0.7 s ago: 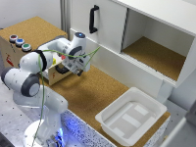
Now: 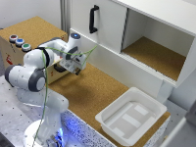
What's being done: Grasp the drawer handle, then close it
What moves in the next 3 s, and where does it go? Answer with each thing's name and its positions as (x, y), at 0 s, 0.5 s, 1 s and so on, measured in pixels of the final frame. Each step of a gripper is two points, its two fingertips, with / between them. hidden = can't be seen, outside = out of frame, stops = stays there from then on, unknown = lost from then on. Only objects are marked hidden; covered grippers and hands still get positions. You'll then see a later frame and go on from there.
wooden drawer with black handle: (51, 63) (47, 59) (46, 56) stops
gripper: (74, 66)/(73, 66) (67, 62)/(67, 62) (63, 57)/(63, 56) (67, 58)/(67, 58) (73, 59)/(69, 57) (78, 59)/(69, 54) (85, 58)/(76, 54)

